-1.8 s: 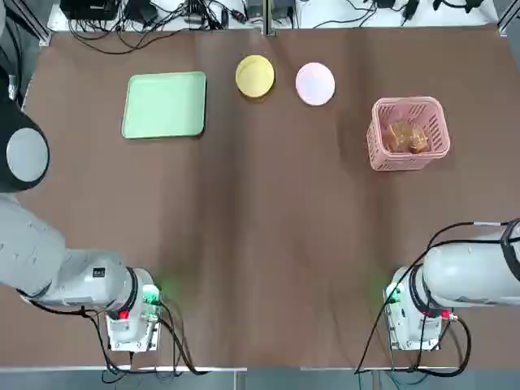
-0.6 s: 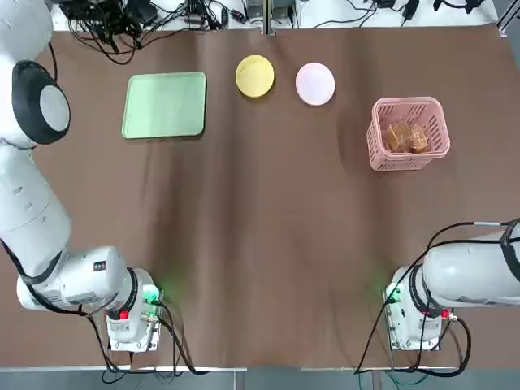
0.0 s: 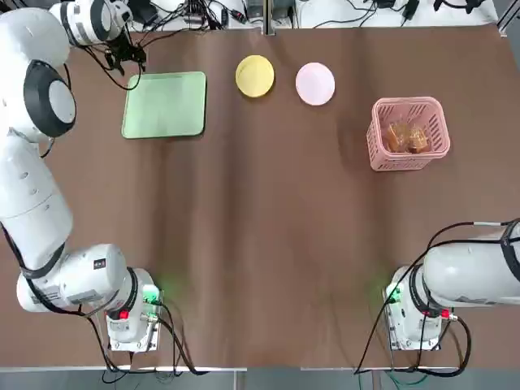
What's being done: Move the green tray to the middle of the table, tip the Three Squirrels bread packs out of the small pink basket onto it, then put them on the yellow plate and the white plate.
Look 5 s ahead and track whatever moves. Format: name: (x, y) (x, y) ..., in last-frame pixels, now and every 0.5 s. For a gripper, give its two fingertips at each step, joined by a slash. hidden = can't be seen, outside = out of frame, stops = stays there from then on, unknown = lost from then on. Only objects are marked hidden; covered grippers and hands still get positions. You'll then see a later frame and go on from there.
green tray: (164, 105) (164, 105) (164, 105) (164, 105) (167, 104) (190, 122) (217, 147) (248, 166) (292, 167) stops
left gripper: (145, 70)/(123, 75) (149, 91)/(129, 96) (141, 96)/(121, 101) (134, 103)/(125, 105) (133, 105)/(129, 107) (154, 123)/(150, 124) (180, 144)/(176, 146) (209, 162)/(205, 163) (252, 166)/(248, 167) (254, 149)/(241, 154) (214, 74)/(190, 78)
right gripper: (435, 10)/(468, 12) (435, 10)/(468, 12) (435, 10)/(468, 12) (435, 10)/(468, 12) (435, 10)/(468, 12) (435, 11)/(468, 13) (436, 12)/(469, 15) (436, 15)/(469, 19) (433, 27)/(465, 30) (415, 60)/(442, 63) (390, 94)/(414, 96)

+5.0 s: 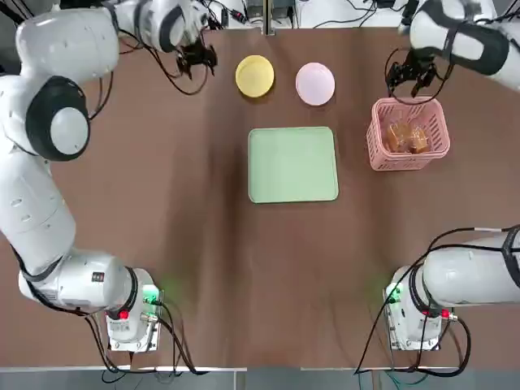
pink basket: (408, 133) (408, 133) (408, 133) (408, 133) (408, 133) (408, 133) (407, 127) (406, 120) (392, 106) (370, 95) (328, 104)
wrapped bread pack: (418, 140) (418, 140) (418, 140) (418, 140) (418, 140) (418, 140) (417, 132) (417, 124) (401, 112) (378, 103) (340, 114)
wrapped bread pack: (396, 141) (396, 141) (396, 141) (396, 141) (396, 141) (396, 141) (398, 133) (399, 125) (387, 111) (368, 100) (329, 111)
wrapped bread pack: (400, 132) (400, 132) (400, 132) (400, 132) (400, 132) (400, 132) (401, 125) (403, 118) (390, 103) (369, 92) (331, 103)
right gripper: (390, 94)/(414, 96) (376, 115)/(397, 115) (372, 123)/(392, 123) (369, 131)/(386, 131) (370, 135)/(381, 135) (371, 138)/(376, 138) (373, 129)/(378, 129) (374, 119)/(379, 120) (362, 102)/(367, 103) (343, 88)/(348, 89) (307, 92)/(311, 93)

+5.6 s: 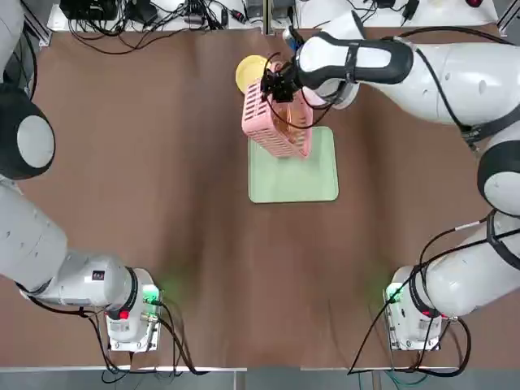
pink basket: (279, 115) (267, 125) (255, 135) (253, 136) stops
wrapped bread pack: (293, 128) (285, 139) (276, 150) (275, 152) (277, 152) (278, 156) (282, 159) (287, 162) (292, 164) stops
wrapped bread pack: (284, 124) (274, 135) (264, 145) (263, 147) (267, 148) (272, 152) hidden hidden hidden hidden hidden
wrapped bread pack: (285, 115) (276, 125) (266, 135) (265, 137) (267, 139) (272, 143) hidden hidden hidden hidden hidden
wrapped bread pack: (296, 116) (287, 125) (278, 135) (277, 136) (278, 137) hidden hidden hidden hidden hidden hidden
right gripper: (263, 97)/(267, 98) (252, 106)/(256, 108) (241, 115)/(245, 117) (240, 117)/(244, 119) (242, 117)/(245, 119) (247, 119)/(250, 122) (251, 119)/(254, 123) (254, 119)/(257, 123) (257, 119)/(259, 123) (260, 121)/(261, 125) (261, 123)/(262, 126)

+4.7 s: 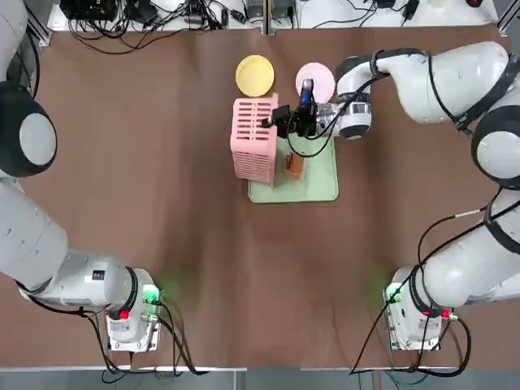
pink basket: (254, 140) (254, 140) (256, 140) (261, 134) (269, 133) (276, 133) (282, 134) (285, 136) (291, 136) (293, 136) (289, 136)
wrapped bread pack: (294, 165) (294, 165) (297, 165) (299, 164) (303, 163) (308, 162) (311, 162) (313, 162) hidden hidden hidden
right gripper: (261, 123)/(262, 126) (262, 122)/(263, 126) (265, 121)/(266, 125) (274, 116)/(275, 120) (283, 117)/(284, 121) (293, 121)/(294, 125) (300, 124)/(302, 128) (305, 127)/(307, 131) (312, 129)/(314, 133) (314, 129)/(316, 133) (310, 129)/(311, 133)

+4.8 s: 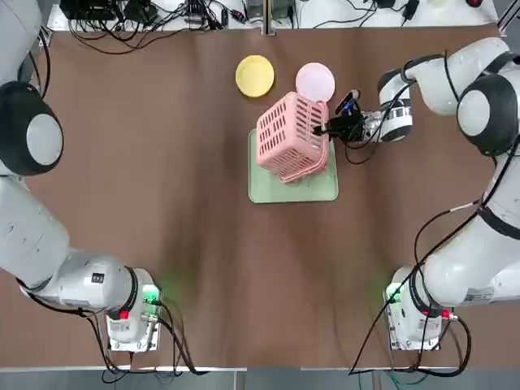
pink basket: (292, 136) (284, 136) (277, 136) (268, 138) (265, 133) (261, 121) (261, 102) (267, 82) (295, 79) (338, 81) (385, 80)
wrapped bread pack: hidden (304, 171) (303, 169) (304, 167) (304, 167) (303, 171) (304, 180) (304, 185) stops
left gripper: outside outside outside outside outside outside outside outside (176, 34)/(153, 35) (200, 40)/(175, 44) (236, 52)/(213, 61)
right gripper: (313, 129)/(314, 133) (305, 128)/(306, 132) (297, 128)/(299, 132) (289, 129)/(291, 133) (287, 125)/(289, 129) (285, 113)/(286, 117) (286, 92)/(288, 96) (290, 68)/(291, 72) (308, 58)/(310, 63) (345, 62)/(348, 65) (387, 66)/(390, 68)

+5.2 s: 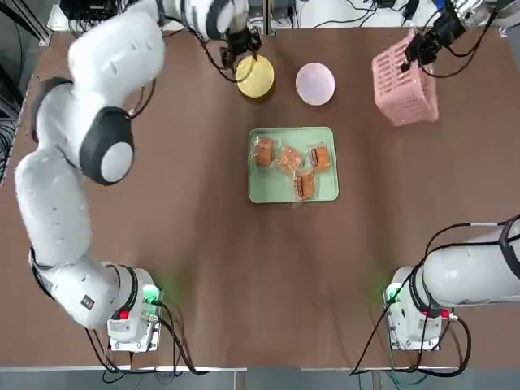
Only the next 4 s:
pink basket: (405, 80) (431, 92) (431, 104) (427, 115) (432, 121) (433, 122) (435, 126) stops
left gripper: (255, 58)/(233, 71) (275, 77)/(254, 93) (287, 101)/(267, 119) (294, 118)/(276, 136) (296, 132)/(279, 152) (295, 149)/(279, 166) (293, 158)/(280, 173) (291, 160)/(282, 172) (289, 154)/(281, 163)
right gripper: (402, 68)/(406, 70) (411, 82)/(415, 83) (405, 94)/(409, 95) (399, 106)/(403, 106) (401, 116)/(405, 116) (401, 119)/(405, 119) (400, 124)/(406, 124) (403, 92)/(424, 91) (427, 32)/(456, 34)

